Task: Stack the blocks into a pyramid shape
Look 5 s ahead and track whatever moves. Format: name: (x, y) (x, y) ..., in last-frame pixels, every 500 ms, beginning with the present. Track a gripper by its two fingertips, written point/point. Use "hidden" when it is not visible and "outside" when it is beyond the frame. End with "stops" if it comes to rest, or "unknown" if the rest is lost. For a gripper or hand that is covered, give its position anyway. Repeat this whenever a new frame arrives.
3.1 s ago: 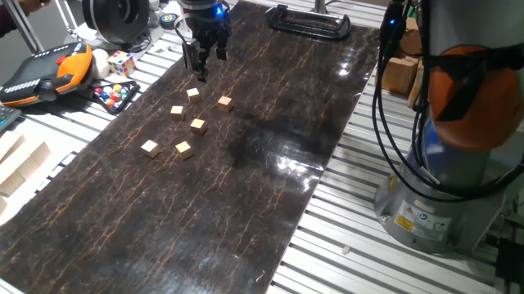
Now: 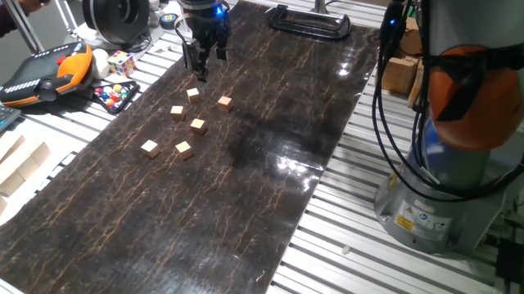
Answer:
gripper: (203, 79)/(223, 59) (205, 77)/(219, 63) (210, 73)/(215, 69) (213, 72)/(213, 72) (213, 75)/(213, 75) (210, 80)/(210, 80) (206, 82)/(206, 82) (204, 85)/(204, 85) (205, 89)/(205, 89) (206, 94)/(206, 94) (206, 96)/(206, 96)

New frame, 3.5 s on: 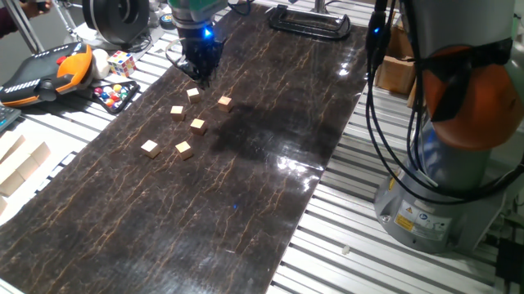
gripper: (204, 85)/(204, 85) (205, 89)/(205, 89) (206, 94)/(206, 94) (206, 96)/(206, 96) (206, 96)/(206, 96) (206, 96)/(206, 96) (202, 98)/(202, 98) (195, 101)/(195, 101) (192, 103)/(192, 103) (189, 103)/(194, 102) (180, 105)/(198, 101)

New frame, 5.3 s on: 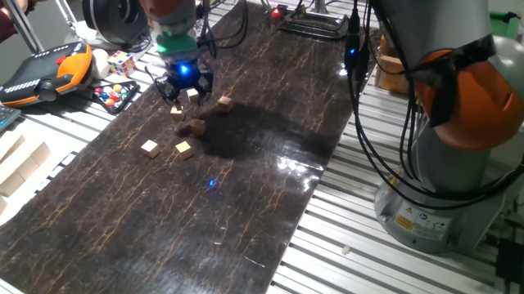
small wooden cube: (198, 127) (198, 127) (198, 127) (198, 127) (198, 127) (198, 127) (197, 126) (191, 124) (183, 123) (178, 123) (176, 123)
gripper: (179, 107)/(198, 103) (181, 111)/(203, 109) (184, 115)/(208, 116) (186, 119)/(210, 122) (187, 122)/(210, 125) (188, 124)/(207, 127) (192, 126)/(203, 128) (187, 124)/(198, 127) (178, 123)/(189, 126) (173, 122)/(184, 125) (171, 122)/(181, 125)

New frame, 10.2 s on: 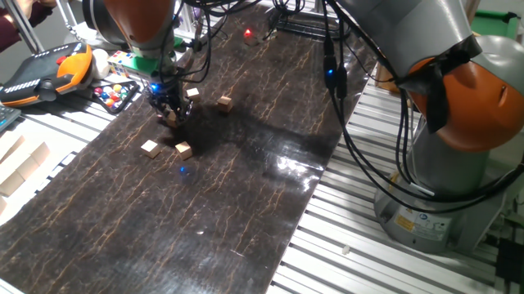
gripper: (168, 117)/(178, 121) (168, 118)/(177, 121) (167, 118)/(178, 121) (164, 115)/(180, 121) (164, 102)/(185, 110) (173, 94)/(192, 103) (179, 94)/(196, 102) (180, 95)/(195, 102) (180, 95)/(194, 102) (184, 87)/(196, 97) (186, 85)/(196, 96)

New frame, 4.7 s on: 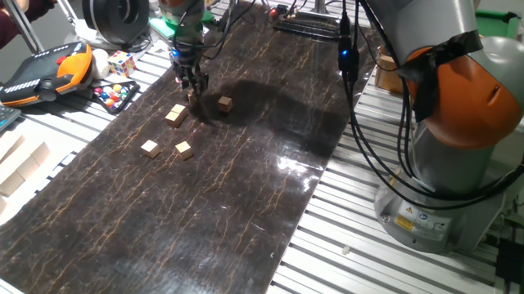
small wooden cube: (193, 96) (193, 96) (193, 96) (193, 96) (193, 96) (193, 96) (187, 99) (183, 104) stops
gripper: (185, 87)/(196, 97) (187, 85)/(196, 96) (188, 86)/(196, 97) (189, 88)/(195, 98) (190, 91)/(196, 99) (191, 92)/(195, 98) (186, 96)/(191, 101) (182, 100)/(189, 104) stops

